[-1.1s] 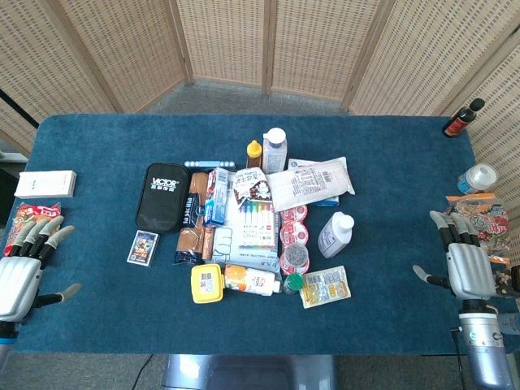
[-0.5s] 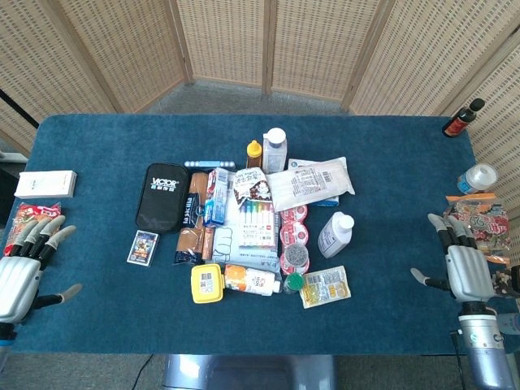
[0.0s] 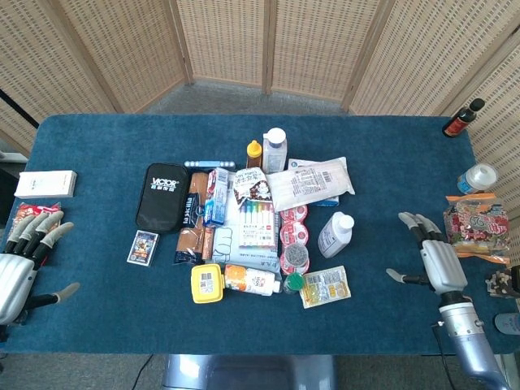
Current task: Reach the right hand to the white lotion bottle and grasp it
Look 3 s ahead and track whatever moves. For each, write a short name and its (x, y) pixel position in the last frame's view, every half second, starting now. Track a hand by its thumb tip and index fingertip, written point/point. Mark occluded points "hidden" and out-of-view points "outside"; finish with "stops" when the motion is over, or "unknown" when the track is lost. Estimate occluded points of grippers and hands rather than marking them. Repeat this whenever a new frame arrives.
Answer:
white lotion bottle: (336, 235) (336, 235) (336, 235) (336, 235) (335, 234) (336, 227) (345, 216)
left hand: (79, 284)/(73, 224) (77, 286)/(71, 225) (72, 285)/(64, 225) (71, 288)/(63, 227) (71, 291)/(63, 231) (71, 299)/(63, 240) (76, 301)/(70, 241)
right hand: (387, 270)/(399, 214) (366, 261)/(375, 206) (351, 253)/(357, 200) (337, 254)/(340, 202) (331, 252)/(331, 197) (327, 241)/(329, 206) (335, 231)/(340, 195)

